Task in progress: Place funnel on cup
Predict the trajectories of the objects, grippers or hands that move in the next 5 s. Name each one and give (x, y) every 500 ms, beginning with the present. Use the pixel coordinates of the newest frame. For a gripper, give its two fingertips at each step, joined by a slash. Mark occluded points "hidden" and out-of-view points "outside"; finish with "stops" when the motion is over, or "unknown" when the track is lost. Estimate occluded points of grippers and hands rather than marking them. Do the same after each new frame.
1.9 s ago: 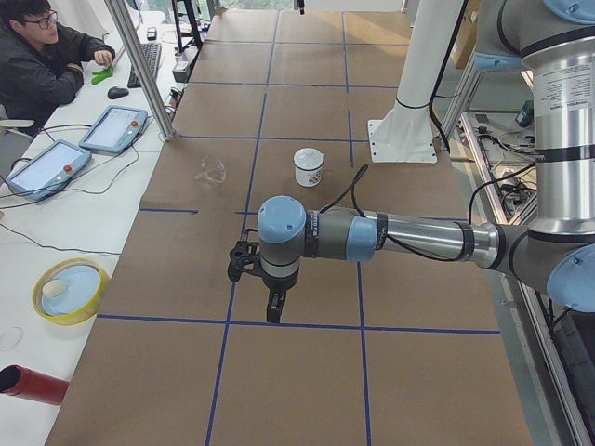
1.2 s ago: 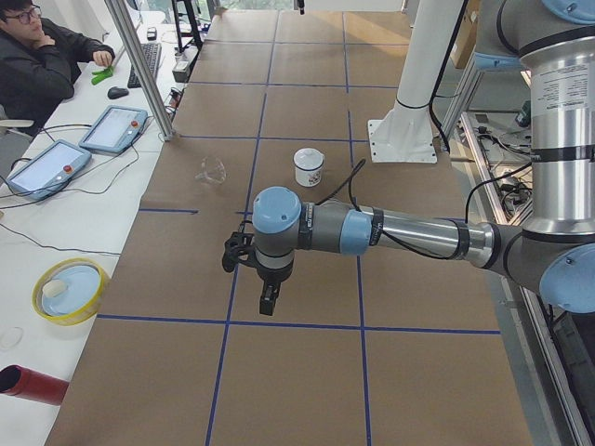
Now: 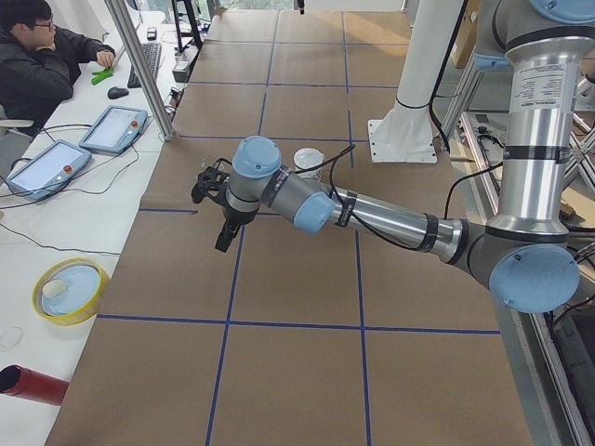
white round lid: (309, 157) hidden hidden hidden (309, 157) (309, 158) (309, 158) (309, 157) (310, 154) (313, 167) (320, 202)
robot's left gripper: (223, 247)/(238, 220) (260, 198)/(265, 173) (279, 169)/(278, 149) (297, 159)/(294, 142) (306, 158)/(303, 142) (309, 159)/(305, 143) (310, 161)/(306, 146) (311, 156)/(309, 149) (312, 153)/(311, 147) (315, 154)/(315, 148) (321, 172)/(321, 172)

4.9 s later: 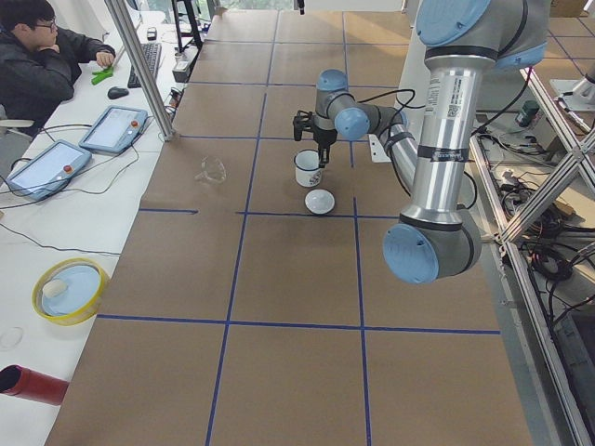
clear glass funnel: (212, 171) (212, 171) (212, 171) (212, 171) (212, 171) (212, 171) (212, 171) (212, 171) (212, 171) (202, 163) (230, 138)
robot's left gripper: (321, 169)/(321, 168) (313, 188)/(313, 188) (310, 192)/(310, 184) (291, 185)/(289, 165) (275, 163)/(271, 143) (248, 149)/(233, 130) (215, 158)/(196, 143) (213, 166)/(194, 152) (205, 164)/(199, 159) (188, 143)/(187, 143) (220, 124)/(219, 123)

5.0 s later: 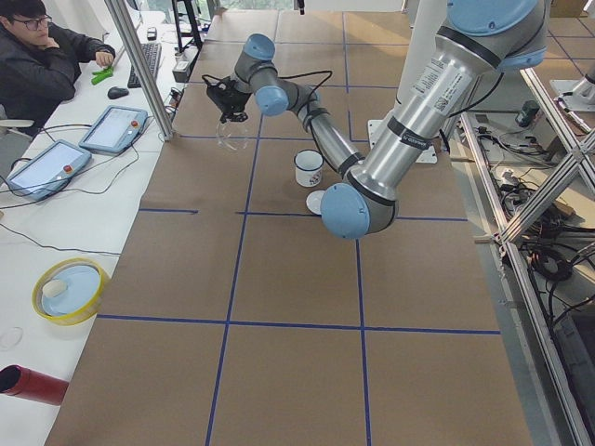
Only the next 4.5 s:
clear glass funnel: (232, 136) (279, 138) (303, 142) (307, 147) (311, 153) stops
robot's left gripper: (225, 123)/(225, 122) (283, 127)/(283, 126) (293, 133)/(293, 133) (300, 143)/(299, 143) (307, 147)/(307, 146) (309, 151)/(303, 145) (283, 148)/(277, 132) (248, 193)/(253, 171) (259, 286)/(269, 256) (280, 327)/(285, 292)

